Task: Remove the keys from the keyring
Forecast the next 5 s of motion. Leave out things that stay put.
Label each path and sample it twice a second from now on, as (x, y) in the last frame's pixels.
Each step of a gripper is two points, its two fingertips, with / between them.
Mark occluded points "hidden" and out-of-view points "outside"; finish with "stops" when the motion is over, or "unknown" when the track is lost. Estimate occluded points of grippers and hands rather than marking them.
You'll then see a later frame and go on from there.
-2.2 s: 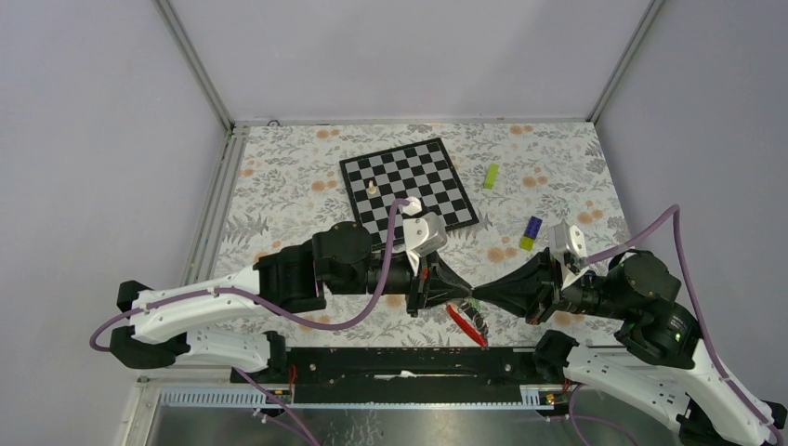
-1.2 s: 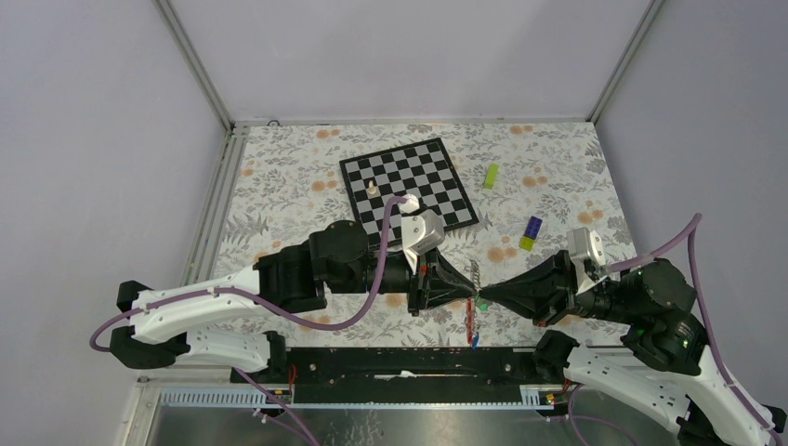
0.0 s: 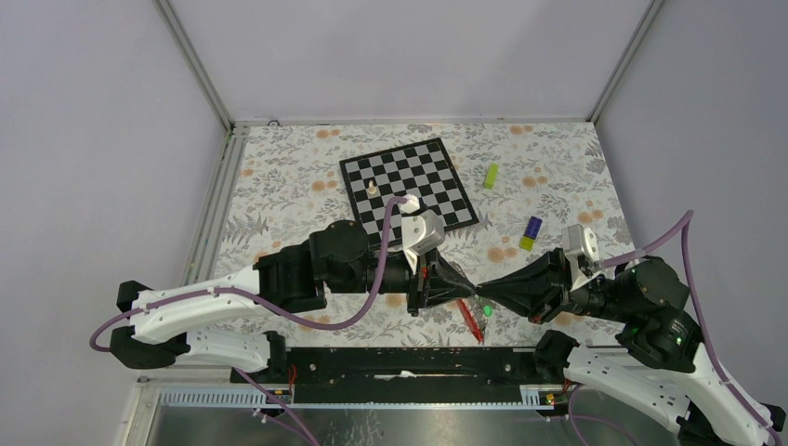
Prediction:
metal keyring holder with red handle: (468, 306) (469, 311) (473, 320) (482, 321) (481, 313) (478, 302) stops
green-headed key: (486, 309) (483, 306) (483, 307) hidden (496, 308) (495, 301) (500, 302) (499, 299) stops
blue-headed key: hidden hidden (486, 352) (505, 363) (506, 363) hidden (499, 341) hidden hidden (496, 343) hidden
robot's left gripper: (477, 291)/(477, 291) (469, 282)/(471, 293) (467, 285)/(469, 296) (462, 287)/(464, 300) (465, 287)/(465, 303) (463, 274)/(464, 301) (468, 271)/(470, 295) (479, 286)/(481, 303) (482, 285)/(483, 300) (469, 284)/(470, 303) (469, 287)/(470, 298)
robot's right gripper: (474, 286)/(474, 286) (474, 287)/(474, 287) (477, 293)/(477, 293) (485, 296)/(485, 296) (489, 294)/(489, 294) (488, 282)/(488, 282) stops

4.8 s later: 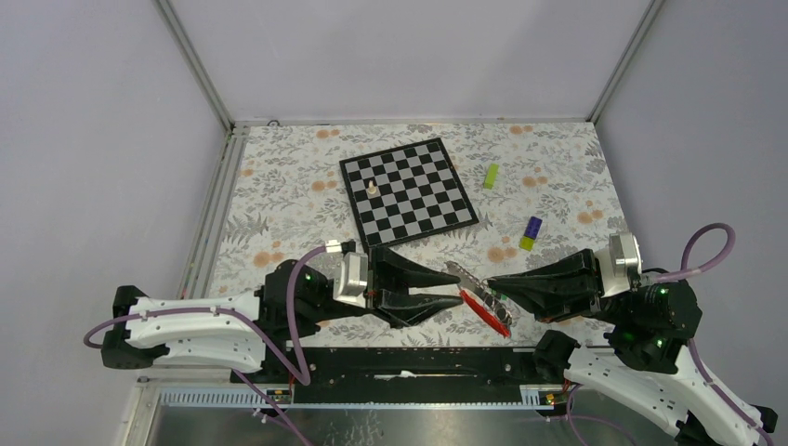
green-headed key: (497, 294) (497, 294) (497, 296) (494, 295) (491, 293) (495, 293) (493, 287) (487, 285) (487, 281) (490, 264) (489, 266)
blue-headed key: hidden hidden hidden hidden hidden hidden (494, 329) (483, 328) (492, 322) (498, 317) (476, 318)
robot's left gripper: (462, 282)/(463, 299) (481, 295)/(481, 303) (480, 294)/(481, 301) (480, 289)/(481, 300) (485, 291)/(486, 301) (486, 296)/(486, 296) (486, 285)/(486, 285) (482, 280)/(482, 280) (478, 267)/(482, 276) stops
robot's right gripper: (488, 277)/(488, 277) (488, 277)/(488, 277) (487, 277)/(487, 277) (486, 277)/(486, 277) (486, 278)/(486, 278) (487, 277)/(487, 277) (483, 271)/(483, 271) (477, 271)/(477, 271) (473, 267)/(473, 267) (479, 264)/(479, 264) (482, 261)/(482, 261)

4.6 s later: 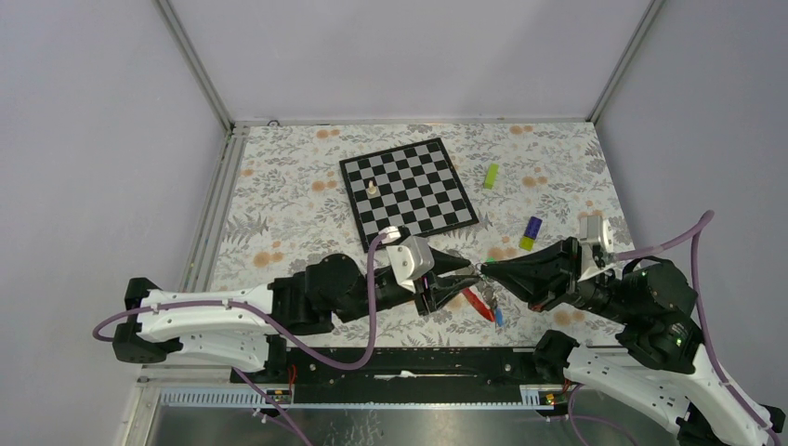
metal keyring holder with red handle: (479, 291) (478, 283) (475, 283) (475, 283) (478, 282) (481, 280) (476, 282) (474, 277) (472, 282) (462, 286) (460, 290)
green-headed key: (490, 261) (489, 267) (490, 269) (490, 271) (489, 273) (488, 276) (492, 279) (490, 284) (490, 276) (488, 256) (488, 258)
blue-headed key: (499, 317) (473, 318) (487, 323) (485, 326) (477, 325) (469, 322) (478, 316) (477, 313) (495, 312) hidden hidden

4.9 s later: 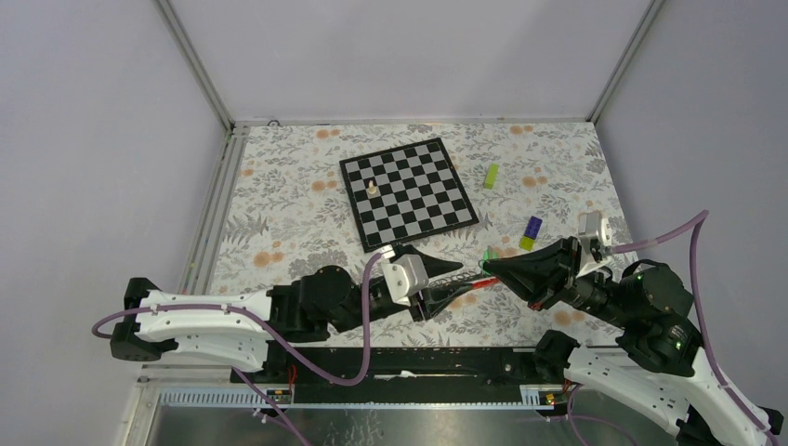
metal keyring holder with red handle: (459, 288) (465, 302) (468, 315) (466, 325) (463, 332) stops
green-headed key: (488, 256) (488, 268) (487, 278) (484, 286) (480, 293) (480, 296) (479, 297) (479, 296) (479, 294) stops
robot's left gripper: (465, 267)/(473, 285) (467, 270)/(474, 288) (458, 272)/(463, 292) (474, 293)/(476, 313) (478, 297)/(480, 320) (479, 301)/(481, 323) (481, 303)/(482, 325) (481, 308)/(482, 318) (482, 314)/(482, 314) (481, 309)/(482, 320) (481, 302)/(482, 325)
robot's right gripper: (482, 260)/(482, 260) (482, 270)/(482, 270) (484, 286)/(484, 286) (485, 297)/(485, 297) (482, 304)/(482, 304) (481, 306)/(481, 306) (480, 306)/(480, 306) (479, 307)/(479, 307) (480, 304)/(480, 304) stops

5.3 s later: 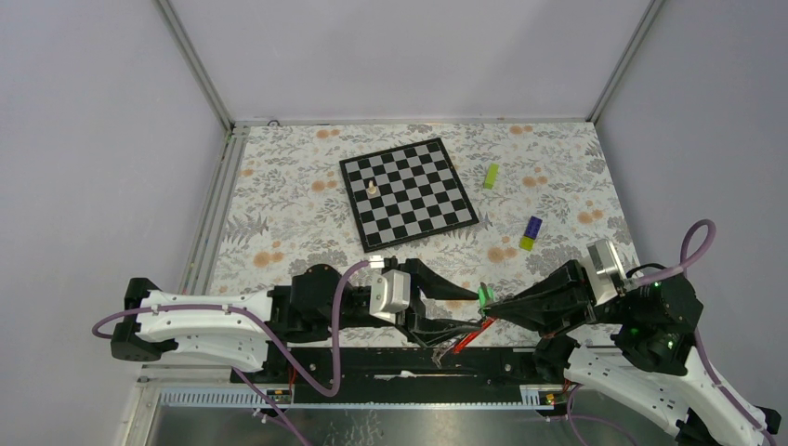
metal keyring holder with red handle: (463, 335) (461, 333) (462, 333) (461, 333) (456, 333) (452, 333) (448, 326) (446, 319) (447, 322) stops
robot's left gripper: (482, 299)/(483, 326) (488, 308)/(488, 323) (488, 316)/(488, 317) (483, 318)/(483, 319) (480, 318)/(480, 319) (474, 314)/(474, 314) (468, 299)/(468, 299) (462, 292)/(462, 292) (461, 290)/(461, 290) (462, 291)/(462, 291) (465, 297)/(465, 297)
robot's right gripper: (484, 306)/(484, 306) (482, 307)/(482, 307) (483, 306)/(483, 306) (484, 307)/(484, 307) (482, 309)/(482, 309) (479, 308)/(479, 308) (474, 298)/(474, 298) (466, 296)/(466, 296) stops

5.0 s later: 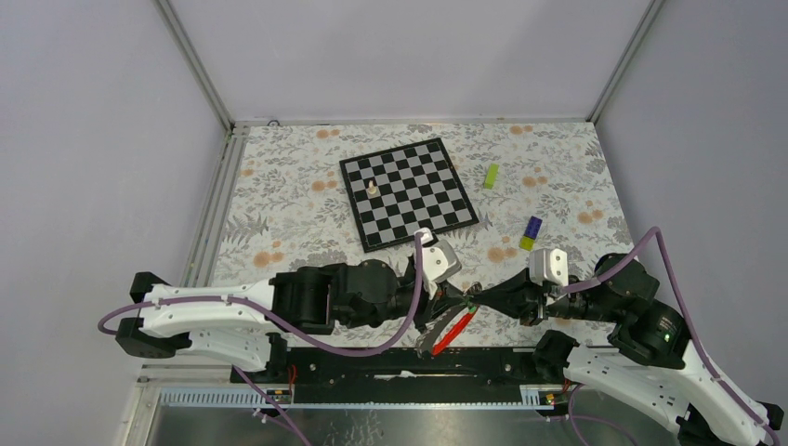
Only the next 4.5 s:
metal keyring holder with red handle: (447, 326) (444, 332) (445, 336) (461, 332) (461, 326) (452, 319) (443, 313) (442, 305) stops
green-headed key: (472, 294) (476, 314) (477, 323) (470, 322) (466, 314) (464, 304) (462, 295) (464, 293) (465, 293) (459, 296)
robot's left gripper: (465, 297)/(465, 297) (468, 309)/(468, 309) (469, 322)/(469, 323) (463, 327)/(464, 341) (454, 311)/(458, 328) (434, 278)/(442, 299) (436, 268)/(449, 299) (447, 275)/(460, 306) (449, 283)/(459, 309) (444, 297)/(445, 299)
robot's right gripper: (468, 295)/(468, 295) (469, 299)/(469, 299) (471, 310)/(471, 310) (472, 309)/(472, 309) (469, 308)/(469, 308) (460, 286)/(460, 286) (452, 274)/(452, 274) stops

